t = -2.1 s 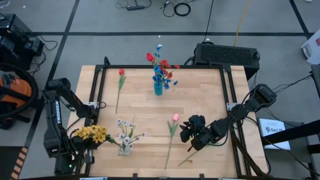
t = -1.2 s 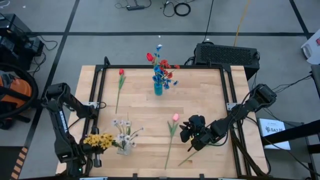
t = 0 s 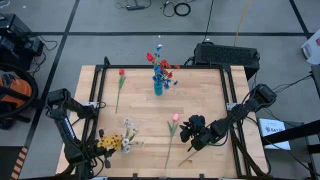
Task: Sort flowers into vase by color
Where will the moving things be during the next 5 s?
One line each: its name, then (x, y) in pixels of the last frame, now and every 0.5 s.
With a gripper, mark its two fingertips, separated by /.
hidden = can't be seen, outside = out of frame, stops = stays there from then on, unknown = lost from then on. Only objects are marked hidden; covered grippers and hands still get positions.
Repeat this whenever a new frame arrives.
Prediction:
robot's left gripper: (122, 141)/(123, 145) (120, 142)/(121, 148) (118, 144)/(119, 149) (118, 143)/(119, 152) (116, 142)/(117, 154) (109, 142)/(109, 154) (104, 127)/(105, 137) (108, 110)/(112, 120) (117, 101)/(121, 111) (125, 94)/(129, 104) (125, 90)/(130, 99)
robot's right gripper: (180, 125)/(183, 123) (180, 125)/(183, 123) (180, 126)/(183, 123) (180, 126)/(183, 123) (180, 126)/(183, 123) (180, 126)/(183, 123) (180, 126)/(183, 123) (180, 126)/(183, 123) (178, 121)/(182, 119) (177, 107)/(181, 106) (190, 115)/(195, 114)

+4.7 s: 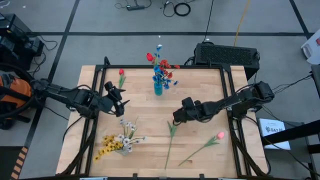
pink tulip: (206, 146) (206, 146) (206, 146) (206, 146) (204, 144) (196, 141) (190, 127) (177, 126) (151, 142) (136, 156) (121, 149)
robot's left gripper: (126, 90)/(129, 100) (125, 90)/(130, 99) (125, 90)/(129, 99) (125, 90)/(129, 99) (125, 90)/(129, 100) (125, 91)/(129, 100) (125, 91)/(128, 101) (117, 95)/(119, 103) (117, 95)/(119, 104) stops
robot's right gripper: (178, 109)/(181, 107) (194, 123)/(199, 122) (202, 142)/(207, 143) (198, 150)/(203, 151) (196, 150)/(200, 150) (195, 147)/(196, 147) (192, 136)/(192, 136) (179, 134)/(179, 134) (155, 147)/(155, 147) (135, 155)/(135, 155) (121, 146)/(121, 146)

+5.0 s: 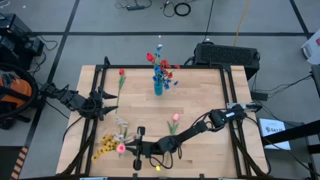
yellow flower bunch: (107, 145) (108, 148) (109, 149) (110, 149) stops
white flower bunch: (123, 134) (115, 134) (112, 134) (115, 133) (121, 132) stops
pink tulip: (121, 149) (116, 144) (118, 142) (125, 143) (129, 143) stops
robot's left gripper: (118, 97)/(119, 107) (118, 97)/(119, 107) (118, 97)/(119, 107) (118, 97)/(119, 107) (118, 97)/(119, 107) (117, 96)/(119, 105) (118, 90)/(122, 97) (118, 83)/(125, 87) (114, 84)/(122, 86) (116, 86)/(123, 88) (118, 87)/(123, 89)
robot's right gripper: (121, 146)/(121, 146) (119, 142)/(119, 142) (119, 144)/(120, 141) (120, 148)/(121, 142) (130, 146)/(132, 138) (147, 147)/(149, 141) (175, 141)/(180, 137) (177, 142)/(183, 138) (173, 144)/(178, 140) (171, 142)/(176, 139) (170, 142)/(175, 138)

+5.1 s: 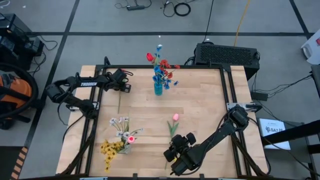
red tulip: (121, 87) (121, 84) (124, 71) (129, 66) (134, 71) (131, 71) (135, 73) (143, 71) (150, 71) (152, 71) (154, 71)
robot's left gripper: (119, 88)/(122, 89) (119, 87)/(120, 87) (124, 72)/(124, 72) (130, 71)/(130, 72) (136, 75)/(136, 75) (134, 73)/(134, 73) (140, 76)/(140, 76) (146, 75)/(146, 75) (152, 72)/(152, 72) (154, 73)/(154, 73) (155, 72)/(155, 73)
robot's right gripper: (170, 142)/(175, 138) (169, 140)/(174, 136) (167, 140)/(172, 136) (166, 143)/(171, 139) (167, 143)/(172, 139) (177, 126)/(181, 123) (171, 123)/(174, 119) (176, 115)/(178, 111) stops

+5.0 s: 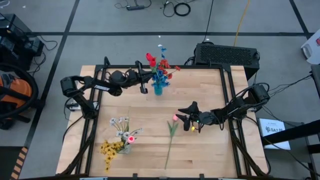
blue vase with flowers: (159, 78) (159, 78) (156, 78) (155, 78) (153, 78) stops
robot's left gripper: (155, 72)/(155, 73) (157, 74)/(157, 74) (158, 76)/(158, 77) (156, 77)/(156, 77) (154, 78)/(154, 78) (155, 80)/(155, 80) (155, 80)/(155, 82) (154, 79)/(156, 84) (153, 79)/(154, 84) (148, 78)/(149, 84) (143, 79)/(145, 84)

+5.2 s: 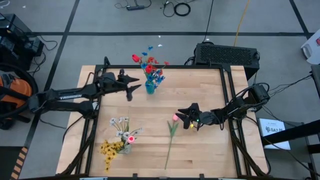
pink tulip: (171, 136) (171, 136) (171, 136) (171, 136) (171, 136) (171, 136) (169, 125) (174, 130) (159, 141) (147, 143) (136, 143)
robot's left gripper: (140, 80)/(141, 85) (126, 87)/(128, 92) (123, 93)/(124, 98) stops
robot's right gripper: (175, 113)/(178, 110) (165, 112)/(167, 109) (170, 120)/(174, 119) (175, 135)/(179, 134) (169, 139)/(173, 138) (169, 135)/(172, 134) (168, 126)/(168, 126) (172, 133)/(173, 133) (159, 142)/(159, 142) (145, 156)/(145, 156) (132, 149)/(132, 149)

